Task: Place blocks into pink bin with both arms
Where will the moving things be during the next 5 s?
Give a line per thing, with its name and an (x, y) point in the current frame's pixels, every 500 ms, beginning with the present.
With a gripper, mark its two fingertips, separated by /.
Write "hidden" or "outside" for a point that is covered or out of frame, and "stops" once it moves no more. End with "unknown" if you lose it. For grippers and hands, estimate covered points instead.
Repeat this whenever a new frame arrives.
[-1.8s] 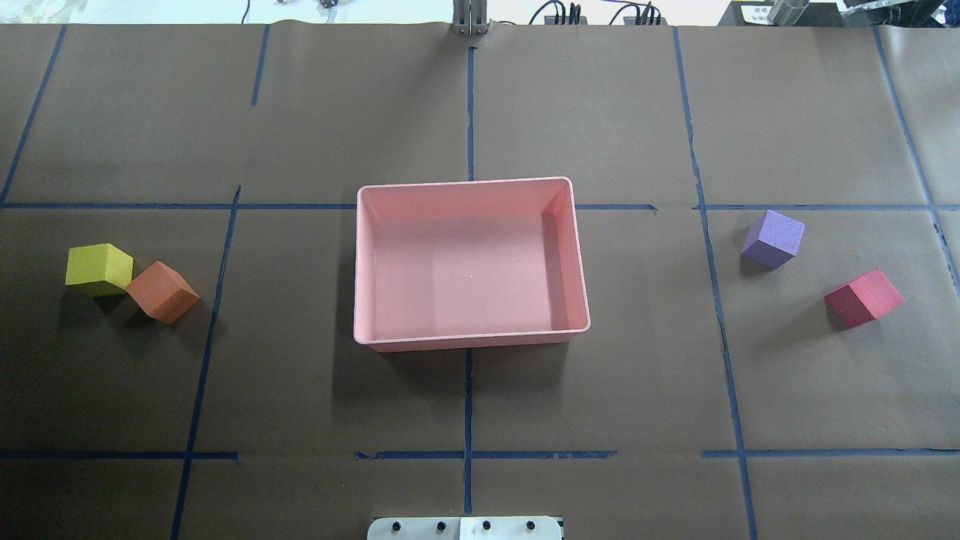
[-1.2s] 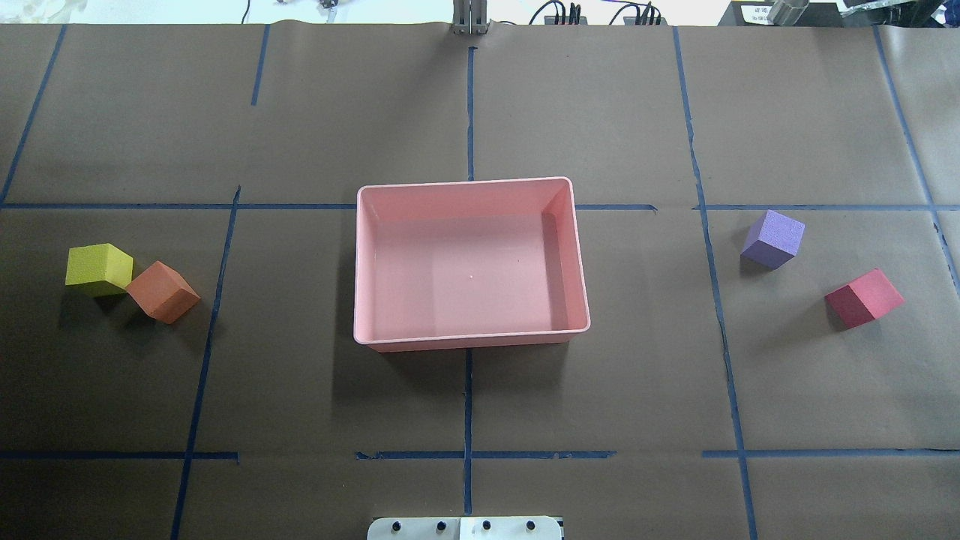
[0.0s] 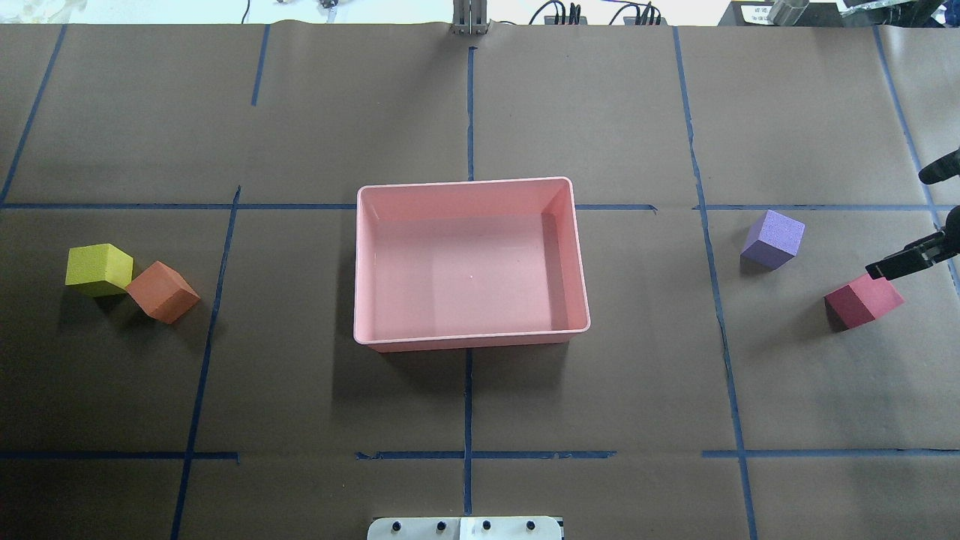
red block: (864, 299) (864, 299) (864, 299) (861, 297) (862, 288) (840, 265) (722, 264) (617, 278) (545, 293) stops
robot's right gripper: (870, 272)/(915, 250) (858, 285)/(902, 262) (848, 306)/(890, 283) (836, 306)/(873, 285) (837, 293)/(865, 278) (822, 264)/(856, 250) (702, 259)/(741, 251) (561, 275)/(603, 272) (518, 287)/(560, 285) (512, 282)/(567, 279) (521, 254)/(585, 252)

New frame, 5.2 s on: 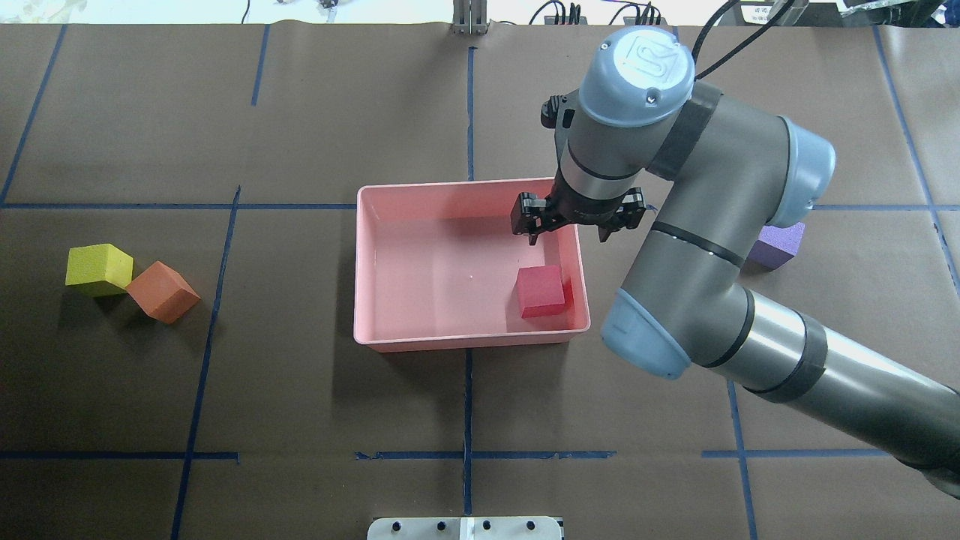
yellow block: (99, 268) (99, 268) (99, 268) (99, 268) (99, 268) (99, 268) (100, 268) (100, 267) (102, 232) (103, 176) (192, 178)
robot's left gripper: outside outside outside outside/(39, 240) (36, 262)/(92, 255) (61, 269)/(116, 263) (71, 280)/(125, 275) (84, 282)/(127, 278) (83, 250)/(115, 247) (90, 193)/(125, 189) (184, 188)/(220, 185)
robot's right gripper: (536, 239)/(600, 235) (627, 203)/(688, 191) (762, 181)/(818, 158) (909, 187)/(958, 155) outside outside stops

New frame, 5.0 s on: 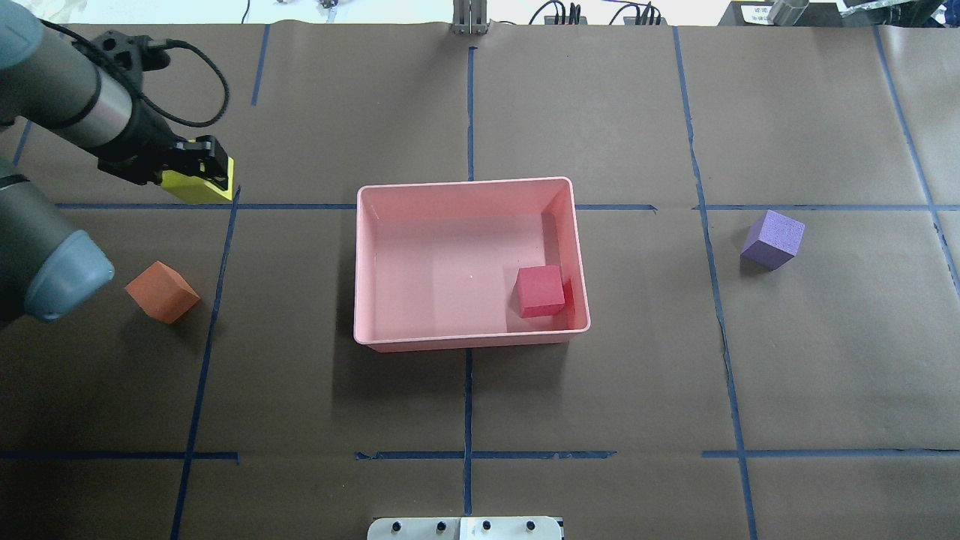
yellow block: (198, 179) (335, 229) (428, 247) (442, 269) stops
purple block: (773, 239) (773, 239) (773, 239) (773, 239) (773, 239) (773, 239) (773, 239) (773, 239) (743, 233) (711, 228) (680, 222)
robot's left gripper: (192, 190)/(228, 187) (316, 234)/(353, 228) (406, 252)/(443, 244) (414, 262)/(473, 251) (412, 262)/(472, 251) (406, 264)/(465, 253) (403, 265)/(463, 254) (402, 266)/(461, 255) (402, 265)/(462, 254) (379, 268)/(440, 262) (305, 249)/(366, 258)
robot's right gripper: outside outside outside (950, 212)/outside (837, 234)/(860, 189) (792, 247)/(810, 203) (777, 257)/(795, 215) (769, 265)/(786, 224) (761, 257)/(775, 231) (731, 242)/(754, 222) (670, 230)/(706, 224)

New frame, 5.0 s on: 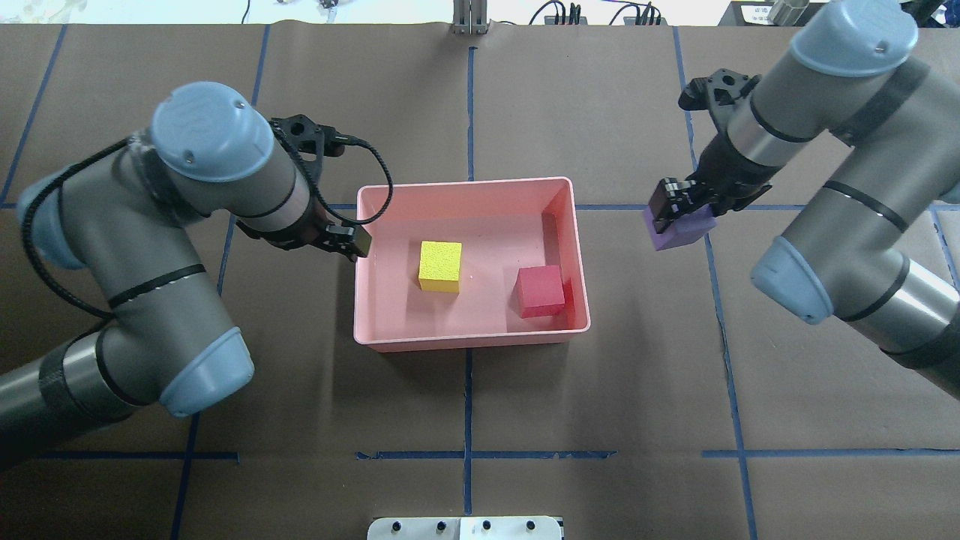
purple block: (678, 222) (610, 228) (543, 233) (520, 237) stops
orange block: (162, 291) (162, 291) (162, 291) (162, 291) (162, 291) (163, 291) (163, 291) (163, 291) (169, 295) (177, 280) (217, 243)
robot's left gripper: (299, 247)/(360, 257) (214, 221)/(271, 242) (183, 215)/(238, 239) (153, 234)/(200, 264) (129, 251)/(170, 286) (126, 259)/(167, 292) (134, 271)/(173, 303) (147, 283)/(185, 314) (166, 285)/(198, 312) (174, 276)/(200, 297) (210, 227)/(243, 244)
robot's right gripper: (663, 230)/(700, 224) (559, 246)/(601, 249) (503, 244)/(558, 249) (510, 246)/(572, 246) (528, 251)/(590, 248) (533, 252)/(595, 250) (535, 252)/(597, 250) (538, 254)/(600, 252) (538, 254)/(600, 252) (538, 254)/(600, 252) (549, 259)/(612, 255)

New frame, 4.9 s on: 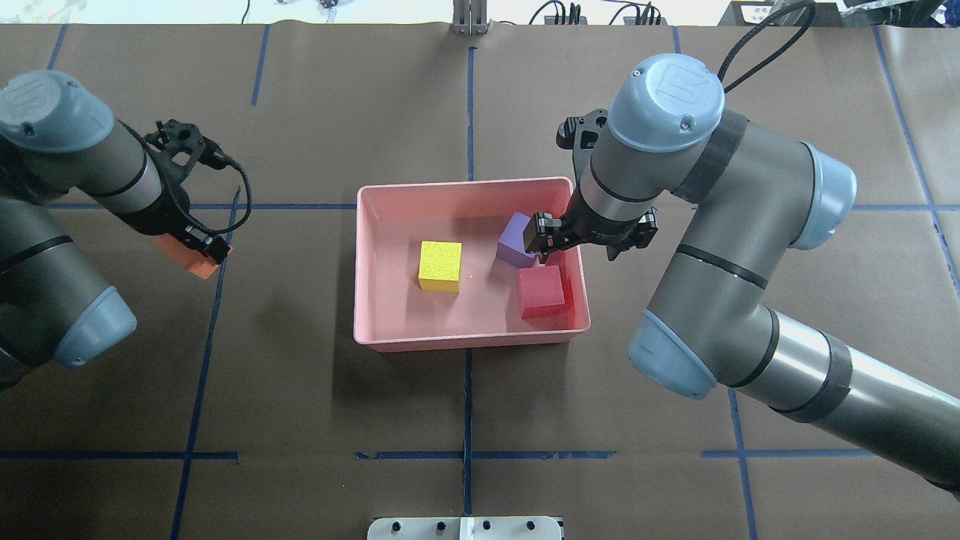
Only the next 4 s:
orange block: (192, 249) (284, 227) (396, 256) (477, 282) (492, 300) stops
robot's left gripper: (193, 240)/(224, 258) (277, 222)/(317, 229) (400, 254)/(442, 252) (447, 272)/(501, 268) (373, 259)/(435, 264) (213, 196)/(269, 217) (3, 156)/(56, 182) outside outside
robot's right gripper: (544, 257)/(607, 254) (574, 257)/(635, 248) (606, 255)/(666, 241) (614, 256)/(673, 242) (655, 259)/(712, 240) (766, 246)/(819, 220) (923, 236)/outside outside outside

